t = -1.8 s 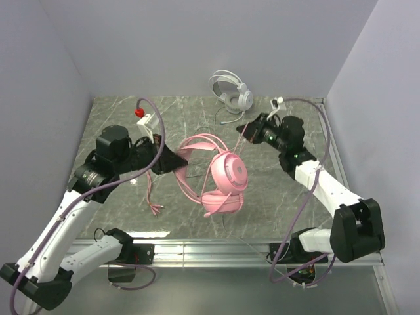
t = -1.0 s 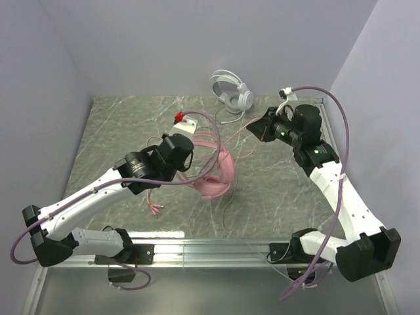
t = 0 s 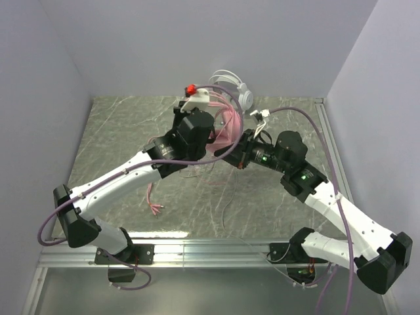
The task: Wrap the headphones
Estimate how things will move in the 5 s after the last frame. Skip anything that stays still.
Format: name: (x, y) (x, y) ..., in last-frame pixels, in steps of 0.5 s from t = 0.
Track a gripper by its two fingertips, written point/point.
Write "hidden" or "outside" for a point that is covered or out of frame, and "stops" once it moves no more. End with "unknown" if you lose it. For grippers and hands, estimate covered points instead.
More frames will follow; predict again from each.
pink headphones: (217, 126) (201, 124) (198, 122) (196, 118) (196, 119) (196, 119) (197, 118) (198, 119) (199, 123) (200, 129) (200, 128)
left gripper: (202, 128)/(199, 131) (176, 132)/(173, 136) (169, 133)/(166, 137) (165, 131)/(161, 134) (164, 132)/(160, 136) (165, 132)/(161, 136) (166, 132)/(163, 135) (167, 132)/(164, 136) (169, 134)/(165, 138) (167, 139)/(164, 143) (169, 142)/(165, 146)
right gripper: (214, 152)/(215, 154) (197, 154)/(198, 156) (185, 158)/(187, 160) (181, 166)/(182, 168) (183, 171)/(183, 173) (183, 175)/(184, 177) (183, 178)/(184, 180) (184, 179)/(186, 181) (189, 177)/(191, 179) (195, 172)/(195, 175) (199, 169)/(196, 174)

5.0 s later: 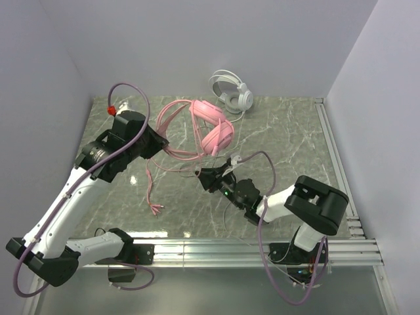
pink headphones: (200, 129) (199, 125) (198, 123) (199, 123) (199, 128) (194, 143) (193, 160) (195, 172) (198, 184) (194, 181) (182, 167)
left gripper: (169, 142)/(165, 146) (168, 139)/(164, 143) (167, 137)/(164, 141) (168, 137)/(165, 141) (168, 143)/(164, 147) (162, 158)/(159, 161) (161, 173)/(157, 176) (162, 176)/(158, 179) (165, 175)/(161, 179) (165, 169)/(162, 173) (160, 163)/(157, 166)
right gripper: (199, 169)/(196, 174) (199, 166)/(188, 172) (200, 163)/(183, 169) (202, 158)/(189, 162) (201, 157)/(195, 160) (206, 160)/(201, 162) (219, 159)/(215, 161) (217, 151)/(216, 153) (212, 147)/(212, 149) (212, 145)/(212, 147) (213, 150)/(213, 152)

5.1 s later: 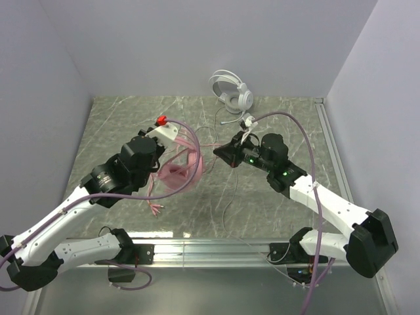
pink headphones: (180, 165) (188, 158) (196, 146) (193, 137) (189, 129) (188, 129) (189, 128) (189, 124) (187, 120) stops
left gripper: (159, 162)/(156, 165) (169, 156)/(165, 160) (181, 143)/(178, 147) (174, 140)/(171, 144) (168, 143)/(164, 146) (166, 143)/(163, 146) (166, 142)/(162, 145) (164, 139)/(161, 142) (161, 136)/(158, 140) stops
right gripper: (213, 150)/(213, 152) (206, 159)/(207, 161) (197, 149)/(197, 151) (194, 147)/(194, 149) (187, 154)/(187, 156) (181, 159)/(182, 162) (175, 163)/(175, 168) (174, 161)/(173, 166) (178, 161)/(174, 166) (182, 160)/(174, 166) (187, 157)/(176, 163)

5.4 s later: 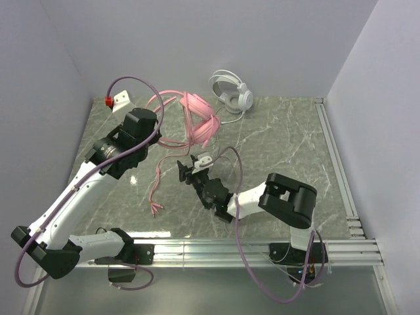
pink headphones: (190, 119) (191, 119) (194, 120) (195, 120) (194, 123) (191, 128) (200, 130) stops
right gripper: (192, 155)/(178, 161) (186, 148)/(176, 152) (185, 149)/(177, 153) (188, 156)/(182, 158) (195, 157)/(192, 159) (199, 156)/(196, 158) (202, 160)/(199, 162) (203, 157)/(198, 161) (196, 154)/(191, 162) (190, 151)/(192, 160) (185, 149)/(192, 158)

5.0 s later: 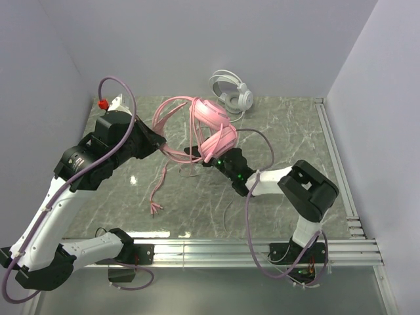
pink headphones: (200, 129) (200, 129) (199, 129) (200, 132) (203, 139) (204, 145) (200, 147) (195, 150) (195, 151) (201, 156) (206, 161)
left gripper: (166, 140)/(162, 144) (166, 140)/(162, 144) (165, 140)/(161, 144) (165, 142)/(162, 146) (167, 146)/(163, 151) (168, 151)/(164, 155) (163, 154)/(160, 158) (158, 157)/(155, 161) (158, 154)/(155, 159) (166, 151)/(162, 157) (171, 154)/(167, 159)
right gripper: (184, 149)/(192, 158) (182, 147)/(192, 161) (178, 147)/(184, 163) (178, 144)/(182, 158) (182, 138)/(186, 147) (188, 131)/(191, 135) (202, 120)/(204, 123) (217, 108)/(218, 111) (227, 103)/(227, 105) (228, 99)/(229, 101) (228, 93)/(229, 95)

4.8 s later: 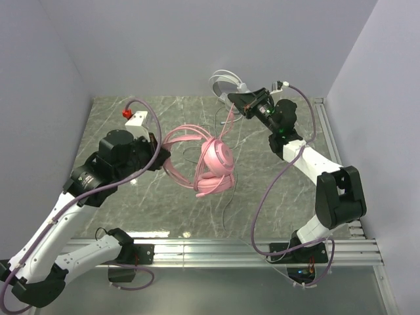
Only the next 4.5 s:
pink headphones: (205, 162) (207, 160) (204, 147) (209, 137) (203, 133) (196, 127) (188, 123) (189, 120) (188, 116) (190, 115)
left gripper: (171, 154)/(167, 159) (171, 156)/(168, 160) (182, 145)/(178, 149) (190, 134)/(187, 137) (187, 132)/(184, 136) (180, 136)/(177, 140) (165, 140)/(162, 143) (165, 137)/(162, 140) stops
right gripper: (228, 94)/(228, 96) (228, 91)/(229, 93) (230, 93)/(231, 95) (225, 109)/(226, 111) (215, 122)/(216, 126) (205, 130)/(206, 134) (195, 134)/(197, 139) (199, 137)/(203, 146) (208, 142)/(215, 157) (218, 159)/(224, 176)

